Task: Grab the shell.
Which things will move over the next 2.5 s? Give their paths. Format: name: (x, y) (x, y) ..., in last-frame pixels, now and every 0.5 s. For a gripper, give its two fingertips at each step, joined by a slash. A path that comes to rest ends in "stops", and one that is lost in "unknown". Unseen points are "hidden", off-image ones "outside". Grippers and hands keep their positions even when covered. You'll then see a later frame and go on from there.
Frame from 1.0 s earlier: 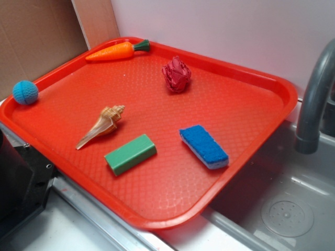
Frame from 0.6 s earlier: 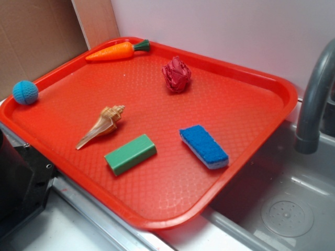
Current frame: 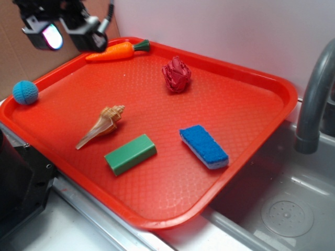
tan spiral seashell: (104, 124) (104, 124) (104, 124) (101, 125) (97, 124) (70, 89)
robot's right gripper: (64, 49)/(99, 50) (91, 89)/(130, 94) (103, 112)/(139, 119) (105, 118)/(131, 123) (101, 118)/(124, 124) (81, 78)/(102, 84)

